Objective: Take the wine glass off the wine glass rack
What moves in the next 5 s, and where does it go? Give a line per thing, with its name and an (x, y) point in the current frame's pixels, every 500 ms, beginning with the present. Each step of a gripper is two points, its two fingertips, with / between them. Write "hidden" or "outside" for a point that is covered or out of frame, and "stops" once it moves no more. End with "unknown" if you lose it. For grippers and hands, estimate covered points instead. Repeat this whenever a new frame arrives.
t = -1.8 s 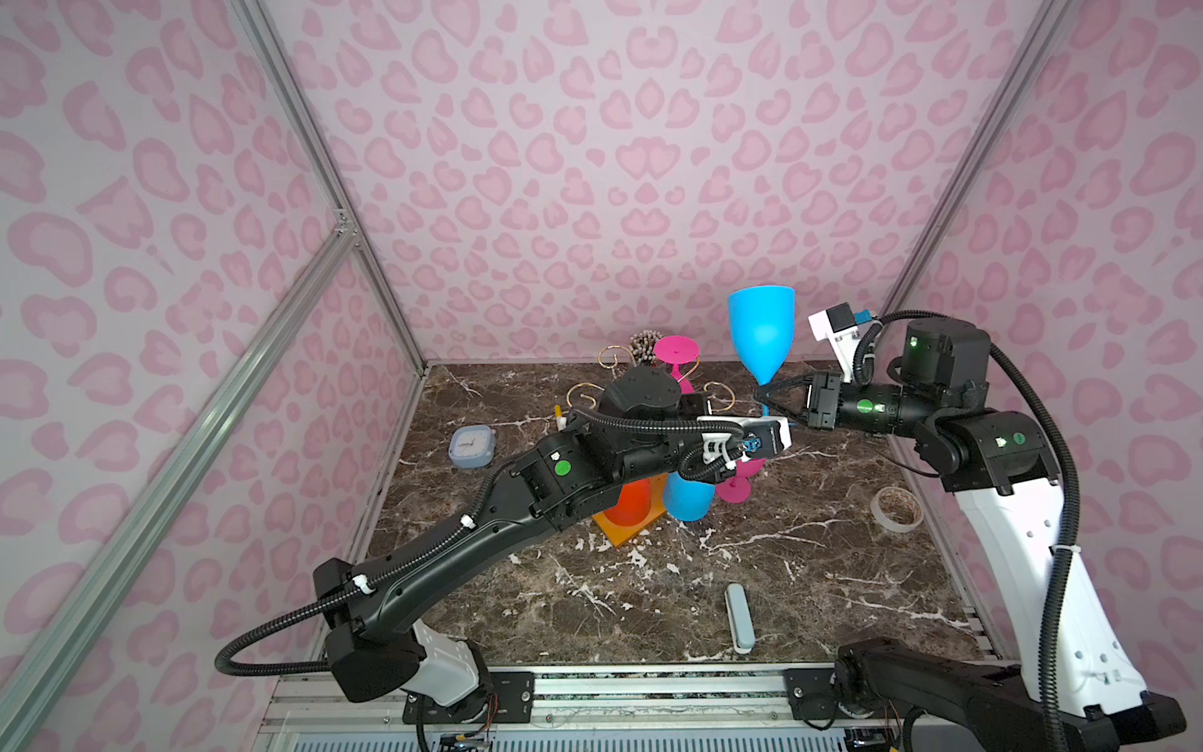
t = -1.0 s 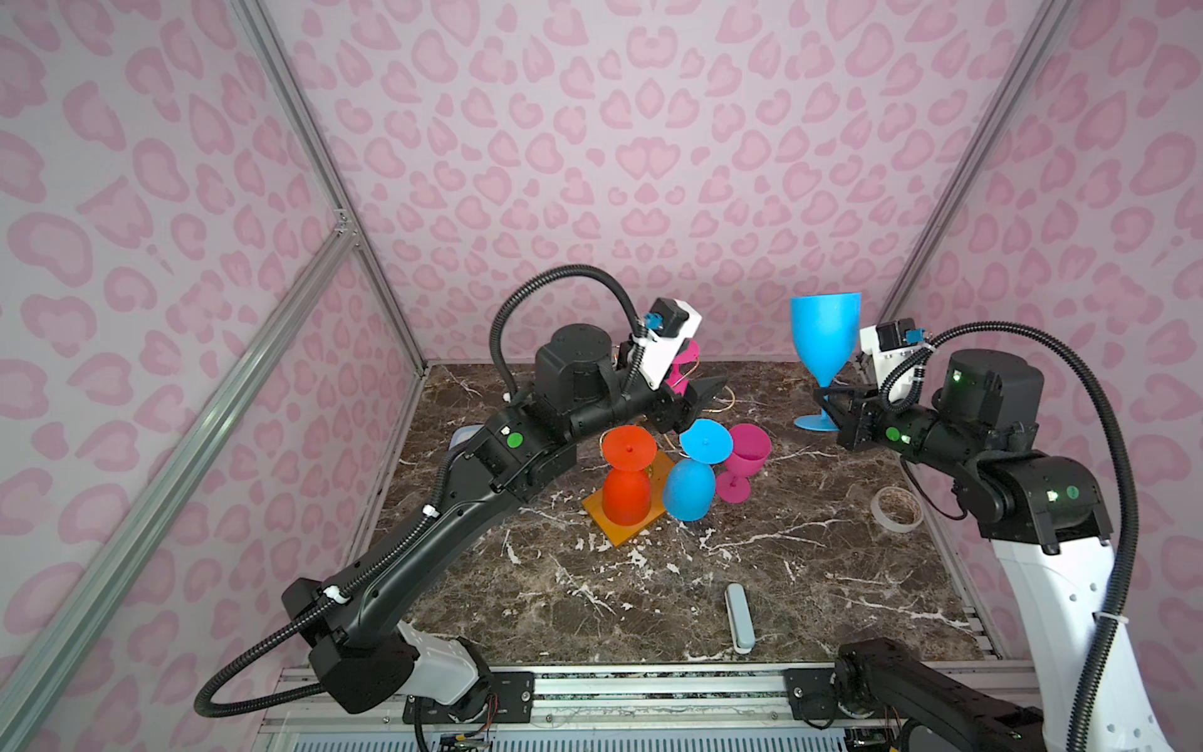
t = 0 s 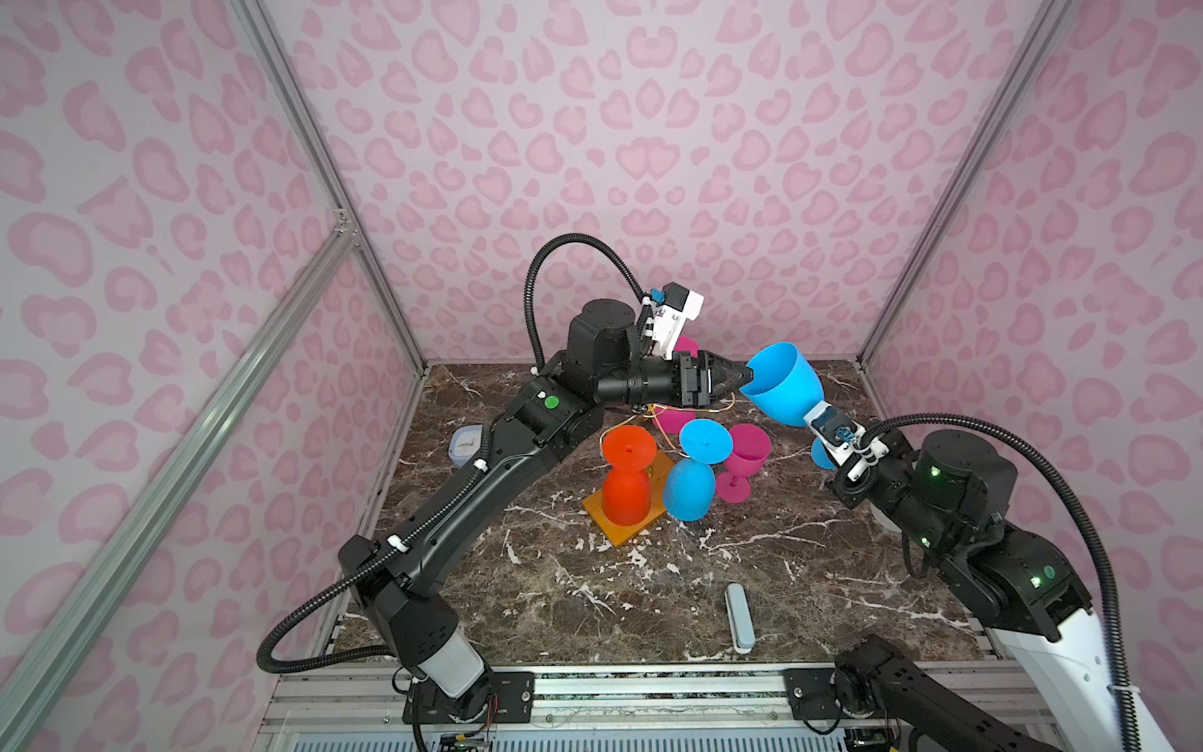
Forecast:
blue wine glass: (791, 397) (789, 400) (788, 404) (780, 389) (699, 343) (600, 383) (502, 446) (529, 477) (547, 497) stops
left gripper: (756, 372)/(752, 378) (761, 382)/(758, 389) (755, 385)/(751, 391) (739, 370)/(736, 376) (648, 331)/(646, 338) (567, 379)/(564, 387) (493, 451)/(489, 461) (518, 468)/(515, 477) (539, 478)/(535, 487) stops
right gripper: (814, 429)/(810, 436) (827, 423)/(821, 431) (829, 425)/(823, 432) (888, 395)/(823, 437) (880, 389)/(861, 449) (865, 384)/(859, 442) (853, 378)/(846, 431) (846, 384)/(843, 434) (841, 386)/(841, 437) stops

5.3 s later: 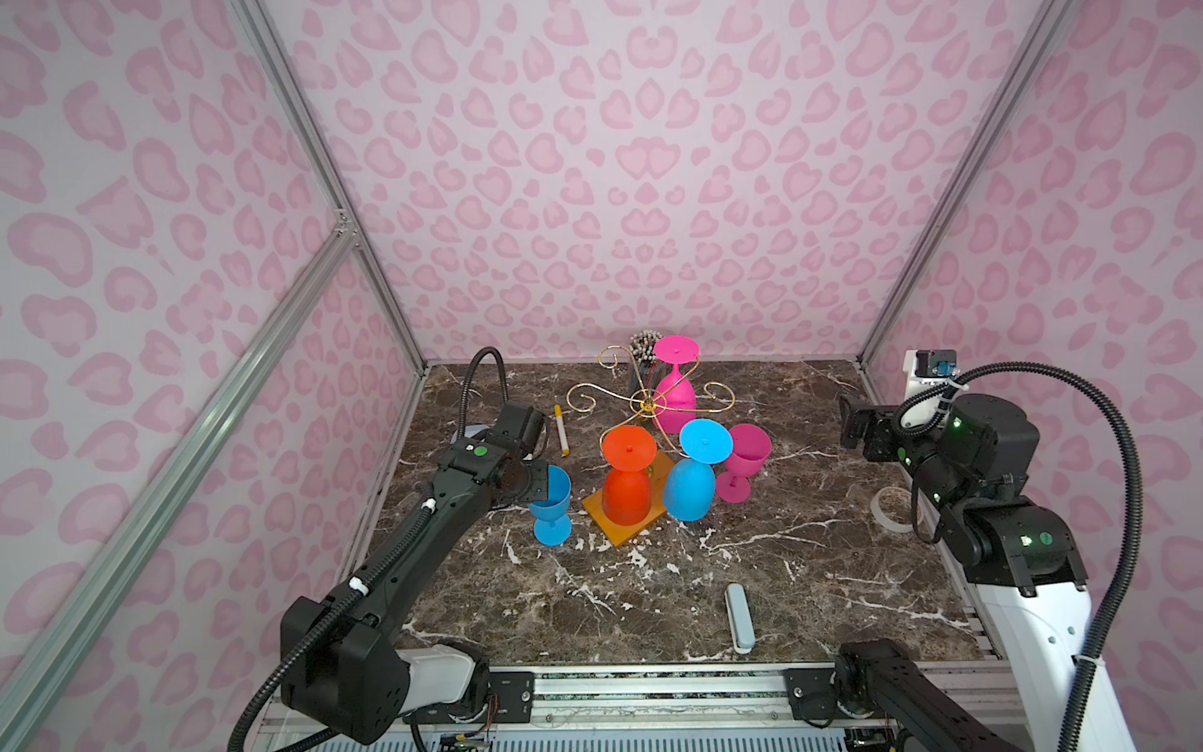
left gripper: (549, 478)/(545, 491) (547, 466)/(545, 491) (547, 445)/(544, 473) (547, 424)/(543, 453) (541, 417)/(538, 449) stops
right gripper: (840, 397)/(842, 447) (840, 393)/(844, 444) (823, 392)/(832, 436) (803, 388)/(818, 425) (778, 353)/(798, 377) (746, 343)/(762, 363) (715, 333)/(726, 349) (690, 327)/(698, 339) (684, 334)/(692, 342) stops

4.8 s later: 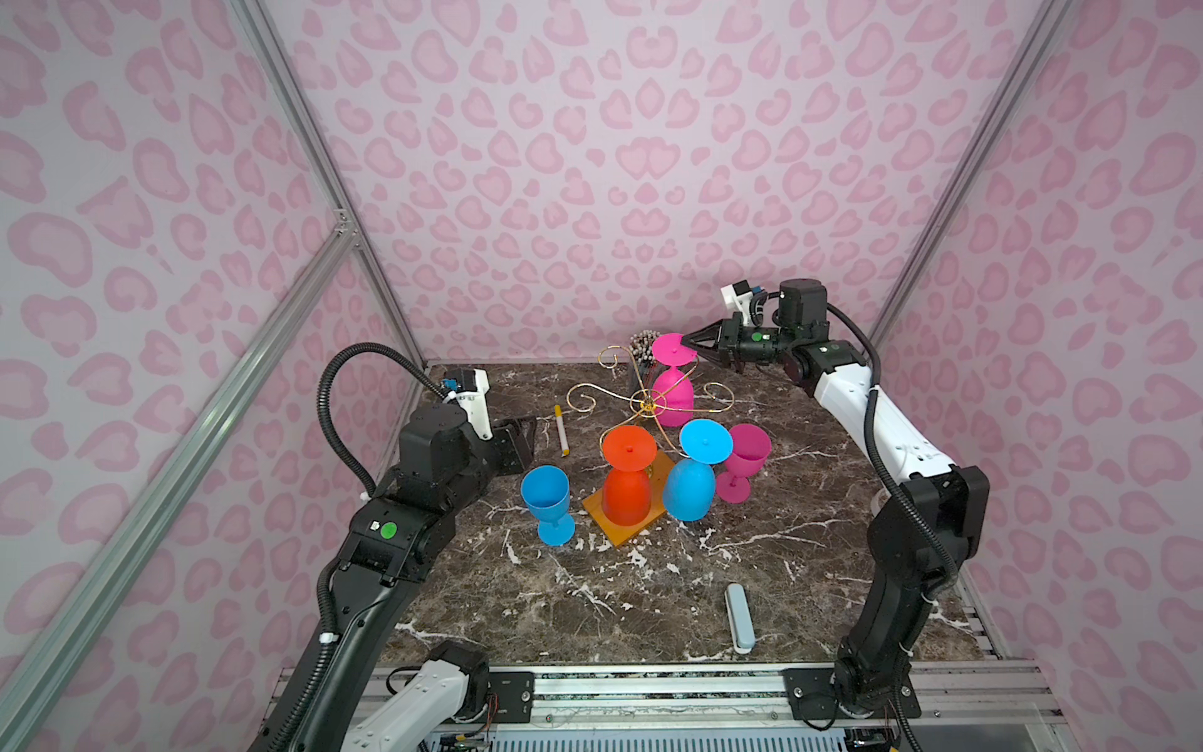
pink wine glass: (673, 384) (675, 376) (680, 372) (687, 378) (686, 385) (670, 380) (666, 351) (726, 327) (813, 338) (819, 360) (770, 371)
left gripper: (536, 419)/(532, 455) (536, 419)/(532, 455) (534, 419)/(530, 455) (534, 419)/(530, 455) (533, 420)/(529, 456) (529, 426)/(523, 464) (523, 429)/(519, 470) (537, 415)/(529, 454) (599, 375)/(582, 402) (662, 363)/(648, 380) (729, 386)/(722, 396)
right gripper: (680, 338)/(684, 342) (680, 337)/(684, 340) (686, 333)/(688, 338) (694, 337)/(696, 343) (693, 346)/(695, 351) (673, 339)/(675, 345) (670, 313)/(672, 319) (731, 292)/(732, 298) (815, 322)/(813, 328) (807, 376)/(806, 382) (768, 418)/(766, 424)

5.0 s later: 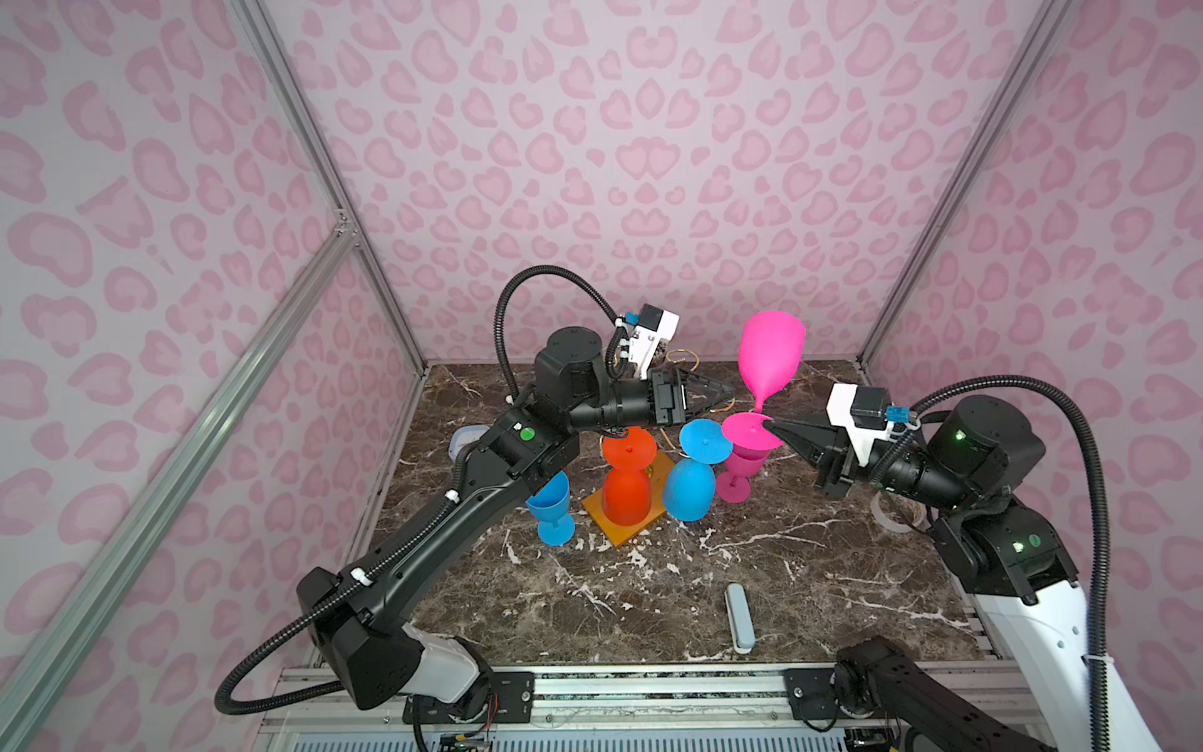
pink wine glass: (767, 372) (763, 368) (767, 361) (765, 362) (753, 367) (741, 370) (736, 359) (701, 333) (669, 314) (685, 331) (699, 340)
left gripper: (733, 387)/(727, 397) (746, 395)/(739, 404) (734, 392)/(729, 402) (736, 391)/(730, 401) (747, 395)/(740, 405) (752, 399)/(748, 408) (748, 397)/(744, 407) (707, 374)/(705, 384) (661, 350)/(663, 359) (652, 350)/(659, 357) (653, 345)/(658, 353)
right gripper: (765, 421)/(763, 427) (759, 423)/(758, 429) (762, 415)/(760, 421) (762, 419)/(760, 425) (752, 427)/(750, 432) (741, 434)/(739, 440) (769, 403)/(740, 464) (803, 372)/(783, 441) (828, 348)/(828, 396) (820, 343)/(825, 364) (808, 340)/(810, 352)

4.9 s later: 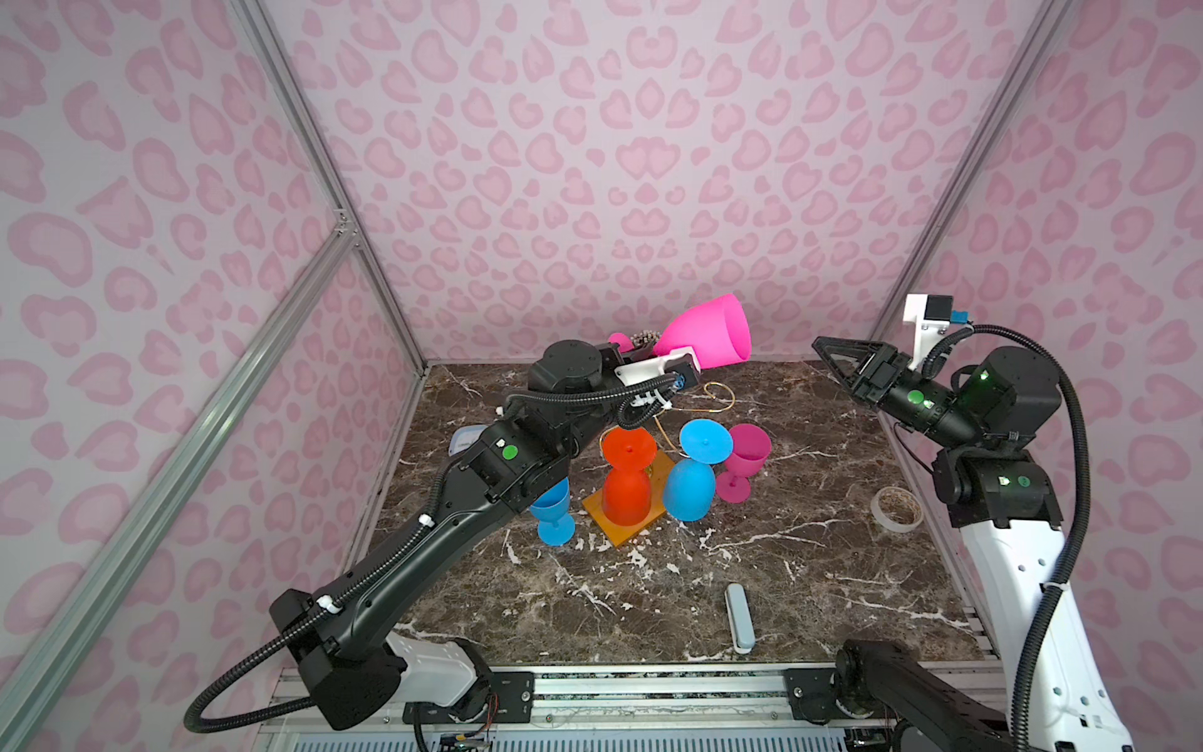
pink wine glass: (694, 337) (715, 349) (726, 352) (727, 353) (733, 348) (850, 329) (832, 434) (797, 509) (764, 516) stops
left gripper: (647, 344)/(652, 352) (671, 347)/(674, 356) (683, 346)/(685, 356) (686, 344)/(686, 357) (682, 321)/(695, 389) (641, 312)/(673, 397) (606, 325)/(654, 396) (581, 336)/(640, 396) (575, 341)/(635, 398) stops
right gripper: (816, 338)/(818, 352) (788, 345)/(788, 354) (773, 349)/(773, 356) (773, 352)/(773, 359) (778, 346)/(778, 353) (893, 337)/(891, 344) (865, 427)/(863, 437) (823, 492)/(821, 503) (788, 497)/(786, 509) (777, 496)/(776, 507) (773, 499)/(773, 510)

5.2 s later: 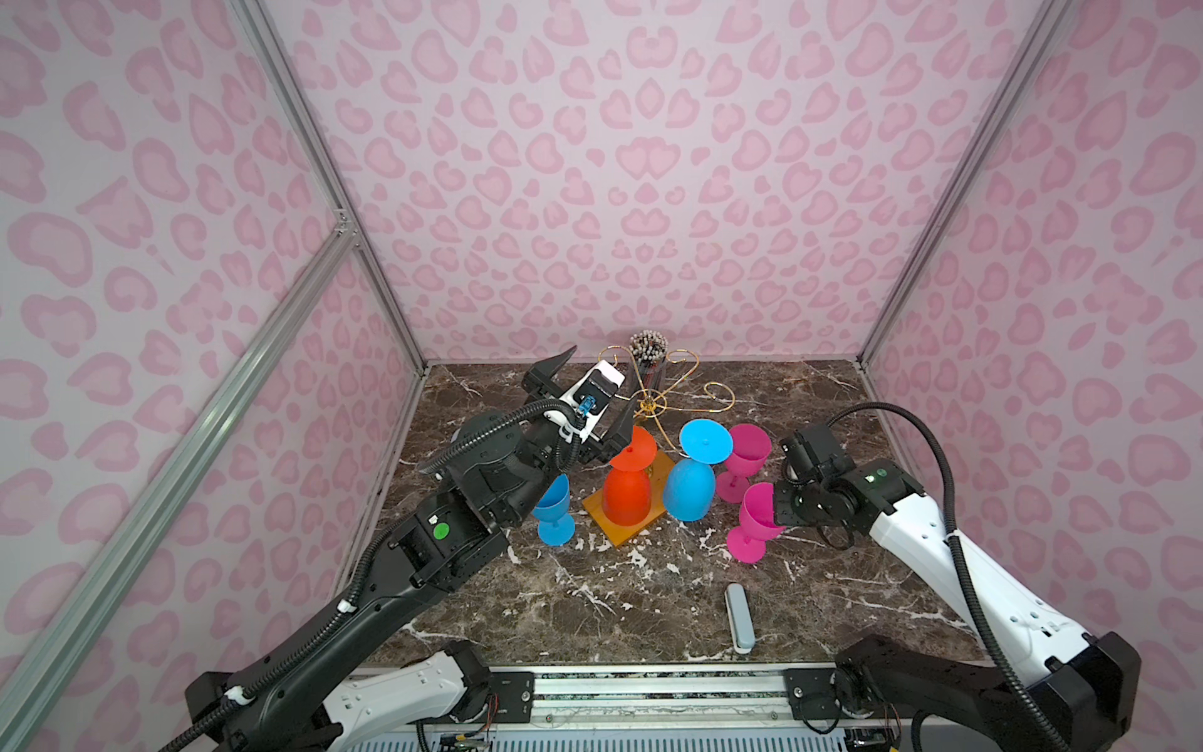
left gripper: (577, 346)/(632, 400) (577, 346)/(632, 400) (570, 348)/(626, 405) (564, 350)/(622, 409) (569, 352)/(625, 408) (573, 356)/(627, 411) (571, 361)/(628, 415) (568, 363)/(626, 417) (564, 363)/(622, 421) (559, 364)/(617, 423) (554, 368)/(614, 426)
right gripper: (773, 500)/(773, 511) (773, 500)/(773, 511) (786, 470)/(795, 494) (779, 441)/(795, 466) (741, 435)/(755, 455) (734, 438)/(745, 453) (724, 440)/(726, 446) (724, 442)/(726, 447) (726, 438)/(727, 444) (730, 429)/(732, 434) (718, 440)/(720, 446)

